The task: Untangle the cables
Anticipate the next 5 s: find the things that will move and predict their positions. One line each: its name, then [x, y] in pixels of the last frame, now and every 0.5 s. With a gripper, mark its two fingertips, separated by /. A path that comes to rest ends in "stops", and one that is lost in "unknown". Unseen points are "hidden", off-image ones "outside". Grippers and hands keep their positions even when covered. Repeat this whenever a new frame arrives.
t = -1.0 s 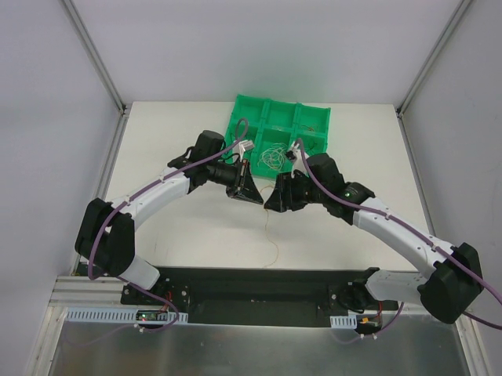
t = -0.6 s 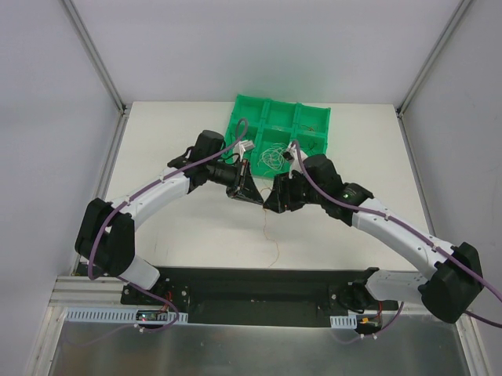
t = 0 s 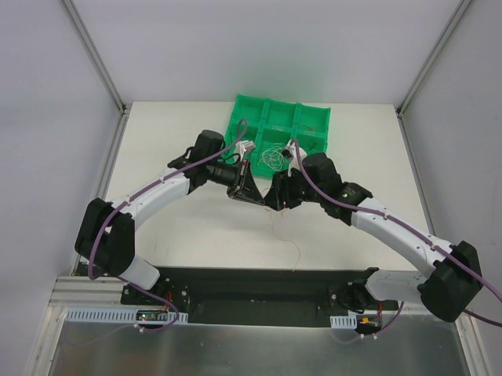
thin yellow-orange cable: [281, 227] [285, 210] [266, 217] [257, 205] [247, 191] [253, 196] [273, 228] [277, 231] [279, 234] [282, 233] [291, 225]
robot's left gripper: [265, 201]/[266, 201] [262, 187]/[263, 187] [252, 193]/[252, 193] [247, 188]/[248, 188] [228, 165]/[228, 165] [234, 180]/[234, 180] [246, 204]/[247, 204] [250, 205]/[251, 205] [253, 208]/[253, 208] [256, 206]/[257, 206] [245, 197]/[258, 187]
robot's right gripper: [262, 202]/[273, 198] [272, 209]/[285, 206] [270, 196]/[287, 194] [246, 212]/[257, 212] [257, 215]/[257, 215] [265, 214]/[266, 214] [261, 224]/[275, 219] [269, 226]/[288, 219] [260, 236]/[277, 225] [264, 231]/[274, 224] [276, 214]/[276, 214]

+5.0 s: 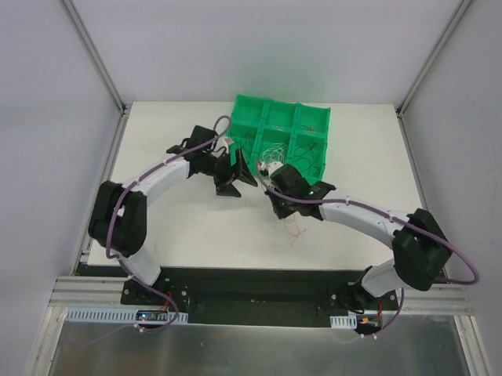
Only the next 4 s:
thin yellow-orange cable: [292, 224] [286, 120] [279, 120] [280, 124] [281, 129] [281, 134] [280, 131] stops
green six-compartment tray: [276, 139] [276, 139] [276, 140] [276, 142] [276, 149] [275, 157] stops
coiled white cable: [273, 157] [273, 157] [273, 158] [272, 160] [270, 167] [269, 175] stops
robot's left gripper: [242, 194]/[257, 183] [208, 184]/[227, 179] [194, 198]/[216, 196] [194, 195]/[217, 195] [196, 197]/[218, 195] [196, 200]/[218, 197] [195, 201]/[217, 197] [199, 188]/[220, 184] [178, 149]/[203, 145]
robot's right gripper: [276, 210]/[276, 210] [282, 96]/[282, 96] [279, 101]/[279, 101] [276, 123]/[276, 123] [279, 133]/[279, 133] [277, 135]/[281, 137] [274, 127]/[289, 131] [303, 141]/[327, 145] [378, 169]/[411, 177]

